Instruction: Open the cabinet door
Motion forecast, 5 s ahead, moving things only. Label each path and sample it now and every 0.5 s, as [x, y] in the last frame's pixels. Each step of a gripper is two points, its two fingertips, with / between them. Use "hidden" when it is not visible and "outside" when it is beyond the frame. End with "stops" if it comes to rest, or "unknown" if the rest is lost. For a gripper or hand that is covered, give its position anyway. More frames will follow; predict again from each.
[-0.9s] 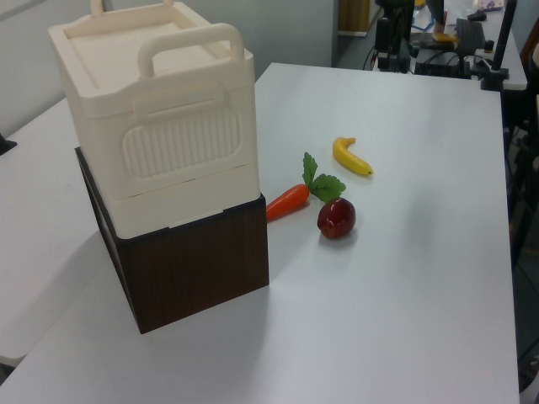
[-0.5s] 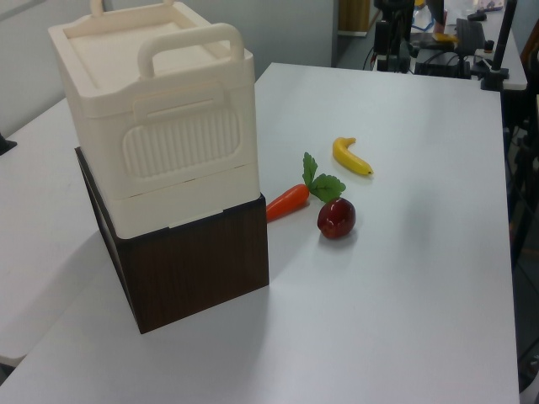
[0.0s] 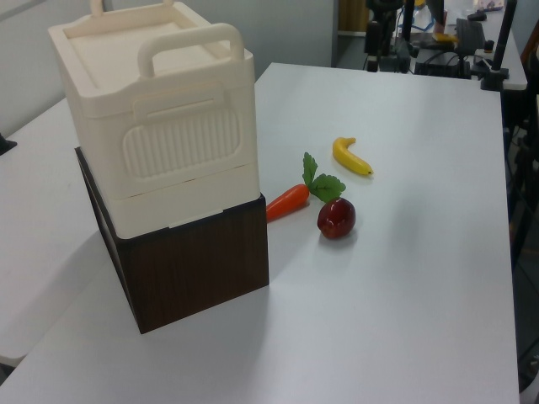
gripper: [385, 57]/[374, 73] [339, 56]/[331, 70] [305, 61]/[303, 78] [288, 75]/[291, 93] [281, 82]/[286, 100] [281, 84]/[286, 103] [280, 84]/[285, 104] [260, 102]/[265, 122] [257, 113]/[260, 125] [251, 111]/[254, 121] [251, 114]/[252, 118]

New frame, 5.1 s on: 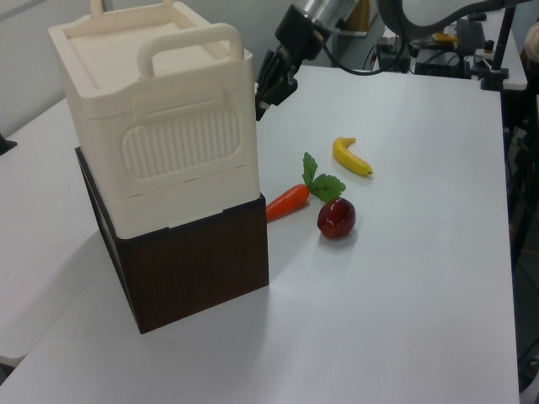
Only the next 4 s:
cream cabinet door: hidden [229, 95] [241, 94] [245, 93] [246, 92] [248, 91] [256, 85] [262, 72] [259, 63]
gripper: [252, 114]/[253, 118] [265, 111]/[266, 115] [292, 106]/[294, 110] [323, 68]/[330, 84] [316, 38]/[322, 53] [282, 56]/[290, 73] [280, 79]/[284, 98] [309, 50]/[305, 66] [346, 55]/[336, 72]

